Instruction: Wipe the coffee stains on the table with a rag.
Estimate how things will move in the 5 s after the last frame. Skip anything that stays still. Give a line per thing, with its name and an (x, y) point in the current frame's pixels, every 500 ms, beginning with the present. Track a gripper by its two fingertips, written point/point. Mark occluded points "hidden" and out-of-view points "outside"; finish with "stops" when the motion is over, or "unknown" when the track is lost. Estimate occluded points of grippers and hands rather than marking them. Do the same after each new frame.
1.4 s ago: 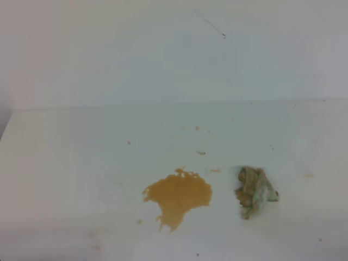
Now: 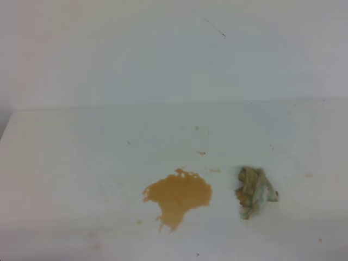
stained green rag: (256, 191) (256, 191) (256, 191) (256, 191) (256, 191) (256, 191) (256, 191) (256, 191) (256, 191) (256, 191) (247, 192)
robot's right gripper: outside outside outside outside outside outside outside (333, 146)/(333, 146) (264, 162)/(280, 154) (247, 181)/(280, 169) (260, 180)/(270, 177)

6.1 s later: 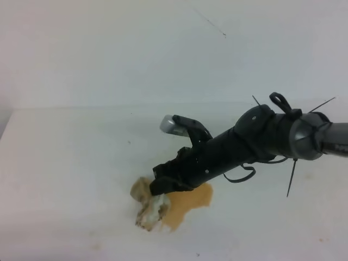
stained green rag: (151, 203) (171, 192) (182, 192) (201, 181) (193, 194) (167, 207) (177, 170) (210, 169) (153, 194) (204, 165) (254, 136)
robot's right gripper: (157, 178)/(157, 178) (187, 182)/(188, 181) (207, 179)/(207, 179) (219, 165)/(219, 164) (206, 190)/(207, 189) (177, 190)/(178, 190) (194, 149)/(194, 149) (209, 153)/(210, 153) (149, 170)/(149, 170) (180, 124)/(181, 124) (247, 108)/(247, 108)

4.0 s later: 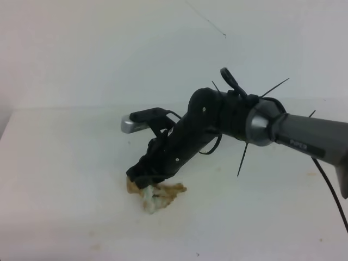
stained green rag: (153, 194) (204, 165) (254, 136) (253, 166) (252, 190) stops
robot's right gripper: (149, 170)/(149, 170) (180, 124)/(181, 124) (247, 108)/(247, 108) (261, 145)/(271, 142) (253, 124)/(296, 111) outside outside outside outside outside outside

